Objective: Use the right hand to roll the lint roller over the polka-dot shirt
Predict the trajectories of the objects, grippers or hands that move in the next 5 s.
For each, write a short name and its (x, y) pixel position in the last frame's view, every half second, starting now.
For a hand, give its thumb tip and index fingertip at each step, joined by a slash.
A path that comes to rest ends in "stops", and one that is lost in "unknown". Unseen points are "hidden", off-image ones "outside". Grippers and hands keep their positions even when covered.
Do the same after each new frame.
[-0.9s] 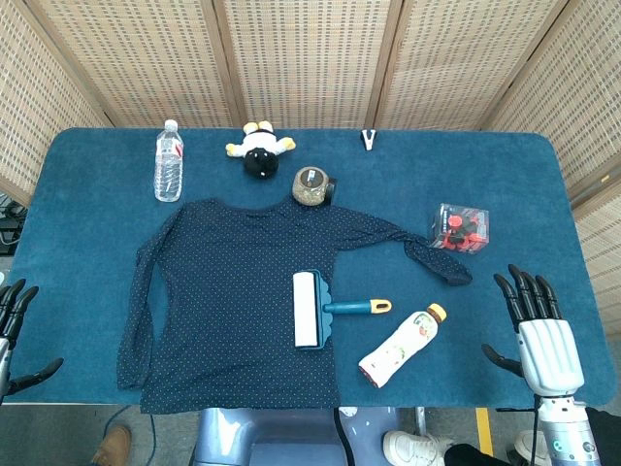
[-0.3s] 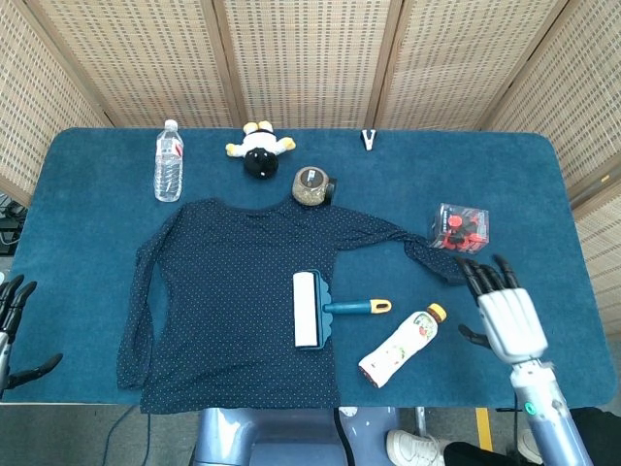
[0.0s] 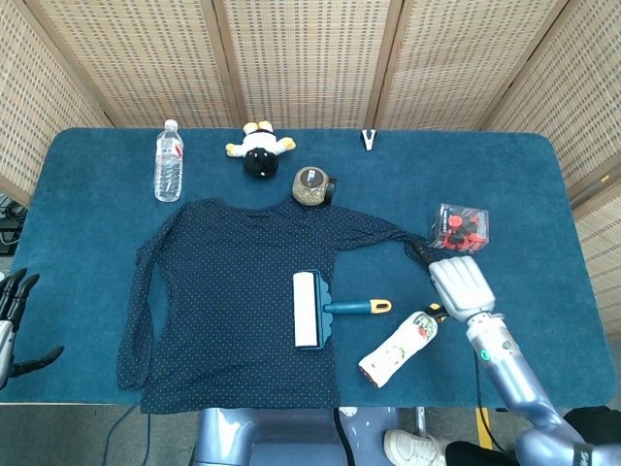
teal lint roller with white roll: (325, 309) (325, 309) (325, 309) (325, 309) (322, 308) (312, 299) (286, 290) (265, 293) (285, 283) (322, 260) (291, 278)
left robot hand: (64, 347)/(40, 275) (62, 342)/(38, 269) (62, 342)/(38, 269) (62, 341)/(38, 269) (62, 340)/(38, 268) (61, 339)/(36, 267) (61, 337)/(36, 265) (60, 333)/(36, 261) stops
right robot hand: (427, 312)/(411, 244) (362, 328)/(344, 273) (355, 317)/(344, 287) (353, 314)/(345, 293) (350, 311)/(343, 296) (341, 301)/(334, 287) (307, 286)/(300, 272) (281, 284)/(272, 271) (300, 275)/(289, 262) (337, 253)/(325, 240) (305, 271)/(293, 259)

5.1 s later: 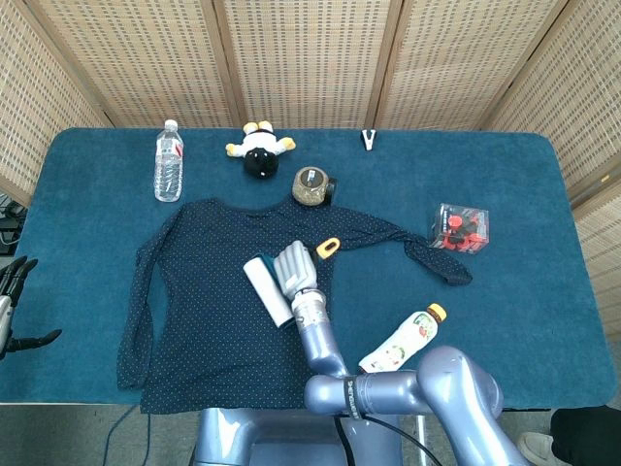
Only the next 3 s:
teal lint roller with white roll: (285, 282) (271, 293) (332, 253) (318, 261) (281, 286) stops
right robot hand: (299, 275)/(287, 262) (284, 286)/(273, 274) (345, 247)/(334, 235) (332, 254)/(321, 242) (295, 279)/(283, 267) (295, 280)/(283, 261) (316, 271)/(302, 229)

